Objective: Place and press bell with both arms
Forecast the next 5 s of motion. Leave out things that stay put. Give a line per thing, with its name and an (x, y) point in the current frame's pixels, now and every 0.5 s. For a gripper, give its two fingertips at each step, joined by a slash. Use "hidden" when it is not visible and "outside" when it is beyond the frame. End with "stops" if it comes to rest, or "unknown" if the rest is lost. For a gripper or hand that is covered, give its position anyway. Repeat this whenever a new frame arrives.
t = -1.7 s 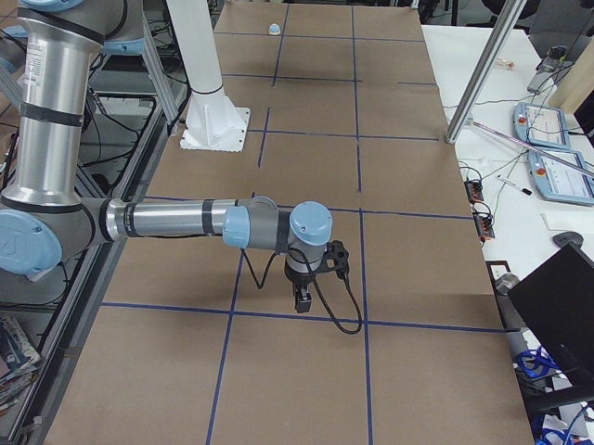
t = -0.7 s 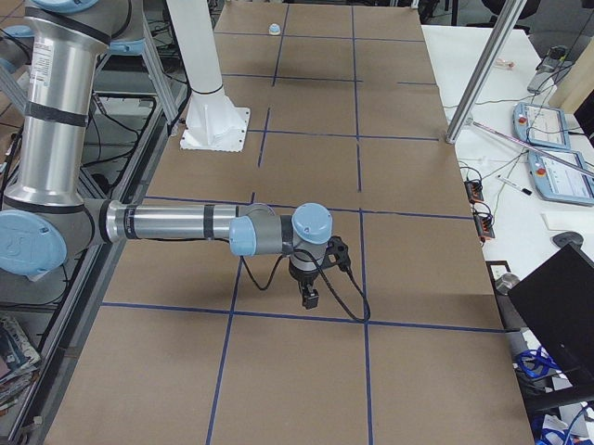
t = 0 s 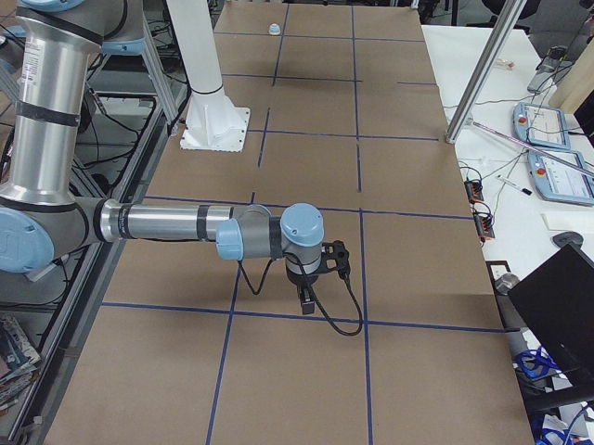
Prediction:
small blue and white bell: (275, 30) (275, 30) (275, 30) (275, 30) (280, 30) (285, 30) (294, 41) (308, 60) (323, 82) (340, 110) (355, 129)
robot's left gripper: (323, 11)/(319, 19) (299, 20)/(293, 28) (283, 26)/(277, 33) (277, 29)/(271, 35) (276, 31)/(271, 36) (282, 33)/(277, 36) (297, 34)/(294, 38) (312, 53)/(311, 57) (318, 77)/(320, 82) (337, 106)/(341, 113) (353, 125)/(358, 132)
robot's right gripper: (300, 278)/(305, 309) (298, 278)/(303, 310) (298, 278)/(303, 309) (298, 277)/(304, 308) (299, 275)/(305, 306) (297, 275)/(303, 306) (292, 272)/(297, 303) stops

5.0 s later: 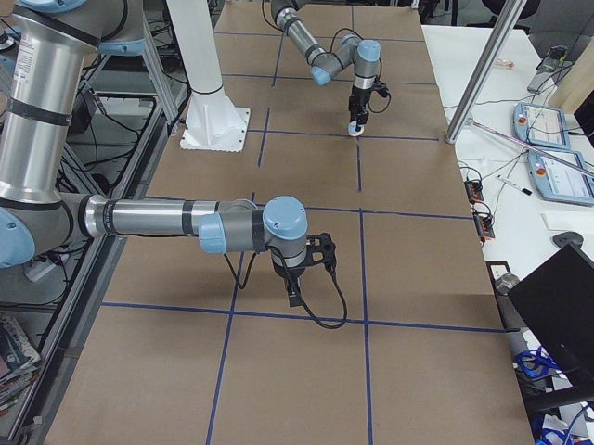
robot's left gripper: (353, 125)/(358, 132) (354, 122)/(361, 132) (354, 104)/(359, 113) (349, 66)/(348, 75) (342, 23)/(338, 31) outside/(325, 7) outside/(315, 1) stops
robot's right gripper: (290, 269)/(295, 300) (290, 269)/(295, 300) (296, 261)/(303, 291) (311, 234)/(319, 262) (334, 178)/(339, 202) (334, 133)/(336, 151) (345, 110)/(345, 123) (356, 117)/(356, 119) (364, 126)/(364, 126) (362, 129)/(362, 129) (359, 131)/(359, 131)

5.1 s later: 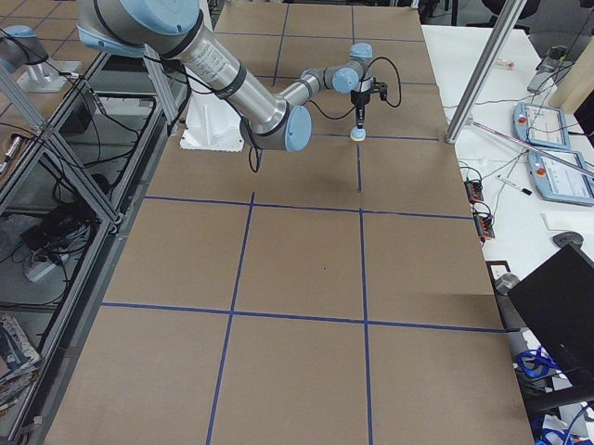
robot's left gripper: outside/(314, 3) outside/(313, 4) (318, 0)/(314, 7) outside/(321, 7) (330, 0)/(328, 8) (328, 1)/(325, 8) (325, 1)/(323, 9) stops
robot's right gripper: (359, 130)/(359, 130) (365, 119)/(365, 119) (366, 132)/(366, 132) (353, 182)/(353, 182) (330, 241)/(333, 247) (296, 264)/(302, 292) (291, 268)/(296, 299) stops

